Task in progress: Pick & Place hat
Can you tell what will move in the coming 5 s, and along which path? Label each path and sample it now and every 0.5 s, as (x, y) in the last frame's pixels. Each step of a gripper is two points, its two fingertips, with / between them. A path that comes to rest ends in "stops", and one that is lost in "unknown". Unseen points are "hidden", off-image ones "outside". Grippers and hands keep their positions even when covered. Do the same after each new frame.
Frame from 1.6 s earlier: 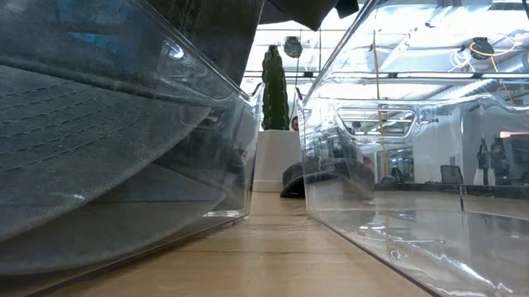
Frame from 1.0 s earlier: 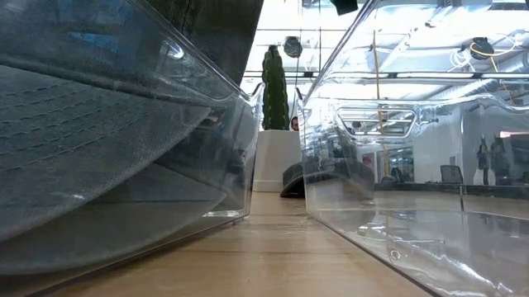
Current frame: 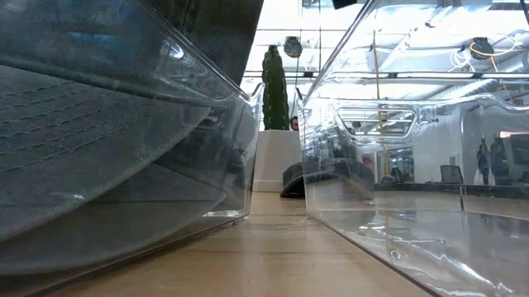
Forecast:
gray baseball cap: (203, 29) (203, 29) (203, 29) (203, 29) (203, 29) (203, 29) (203, 29) (203, 29) (181, 26) (178, 25) (174, 23)
gray baseball cap: (103, 116) (103, 116) (103, 116) (103, 116) (103, 116) (103, 116) (103, 116) (103, 116) (97, 109) (93, 97) (94, 104)

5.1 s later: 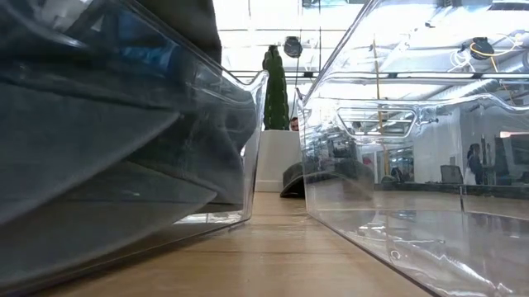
clear plastic bin: (118, 143) (127, 144) (139, 144) (142, 144) (142, 144) (142, 144) (142, 144) (142, 144) (142, 144) (149, 144) (154, 144)
clear plastic bin: (427, 147) (427, 147) (428, 147) (429, 147) (429, 147) (429, 147) (429, 147) (429, 147) (429, 147) (433, 147) (437, 147)
gray baseball cap: (174, 23) (224, 25) (262, 29) (265, 28) (262, 26) (257, 26) (253, 26) (253, 26) (254, 26) (274, 28) (290, 33)
gray baseball cap: (94, 106) (110, 90) (130, 83) (136, 75) (139, 67) (143, 64) (148, 60) (149, 59) (149, 59) (159, 57) (169, 55)
gray baseball cap: (106, 185) (108, 187) (119, 187) (122, 182) (122, 178) (122, 175) (122, 172) (122, 172) (122, 172) (129, 172) (135, 171)
robot's left gripper: outside outside (32, 43)/(30, 39) (47, 3)/outside outside outside outside outside (54, 33)/(54, 33) (126, 22)/(126, 22) outside

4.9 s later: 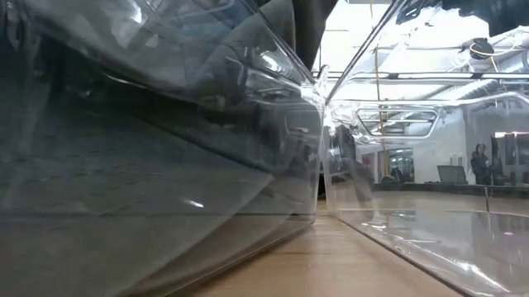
clear plastic bin: (155, 144) (148, 144) (140, 144) (142, 144) (145, 144) stops
gray baseball cap: (293, 29) (277, 48) (260, 66) (260, 69) (264, 68) (268, 66) stops
gray baseball cap: (169, 54) (169, 59) (169, 65) (176, 64) (184, 61) (193, 58) stops
gray baseball cap: (136, 172) (130, 169) (124, 166) (125, 164) (127, 163) stops
robot's left gripper: outside (120, 55)/(120, 55) (121, 89)/(121, 89) (119, 94)/(119, 94) outside outside (167, 77)/(173, 72) (150, 122)/(156, 126) (148, 139)/(164, 136) (164, 157)/(176, 153) (176, 164)/(185, 155)
robot's right gripper: outside outside outside outside outside outside (369, 15)/(365, 22) (361, 36)/(361, 41) (360, 47)/(362, 50) stops

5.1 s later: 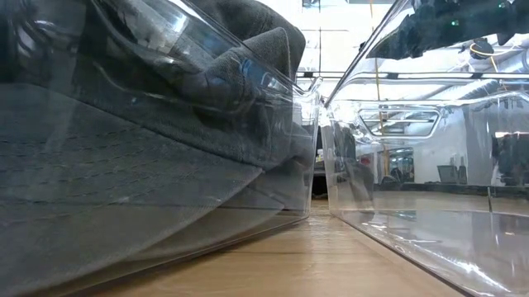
gray baseball cap: (269, 66) (269, 66) (269, 66) (269, 66) (269, 66) (269, 66) (269, 66) (269, 66) (269, 66) (269, 66) (290, 52)
robot's left gripper: (175, 160)/(183, 151) (178, 140)/(178, 136) (164, 145)/(173, 147) (149, 159)/(159, 161) (142, 167)/(147, 169) (175, 132)/(175, 132) (213, 69)/(213, 69) (241, 39)/(241, 39) (261, 36)/(261, 36) (266, 40)/(266, 40) (270, 34)/(271, 34)
robot's right gripper: (361, 46)/(360, 51) (361, 47)/(360, 51) (360, 49)/(360, 53) (358, 53)/(358, 57) (358, 53)/(358, 57) (358, 53)/(358, 57) (348, 43)/(345, 52) (322, 28)/(318, 51) (302, 23)/(295, 53) (284, 29)/(278, 60) (288, 20)/(287, 22)

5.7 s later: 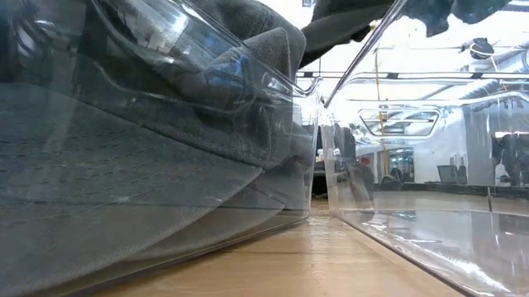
gray baseball cap: (326, 29) (353, 2) hidden (438, 15) (444, 46) (454, 97) (453, 126) (442, 122) (442, 120) (442, 120) (447, 128)
robot's left gripper: outside outside (199, 15)/(197, 7) stops
robot's right gripper: outside outside outside outside outside outside outside outside outside outside (502, 56)/(502, 56)

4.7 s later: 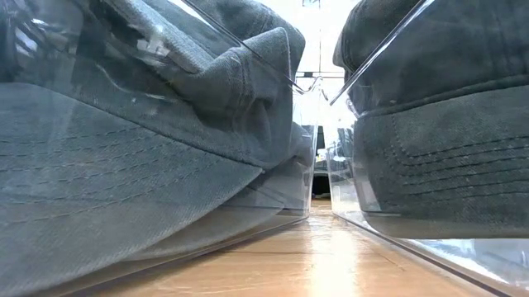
clear plastic bin: (441, 147) (447, 146) (453, 143) (458, 142) (458, 142) (459, 142) (461, 142) (464, 142) (463, 144) (462, 144) (467, 144)
gray baseball cap: (442, 120) (449, 133) (459, 136) (464, 134) (465, 134) (468, 131) (469, 138) (471, 146) (467, 133) (465, 142) (471, 157)

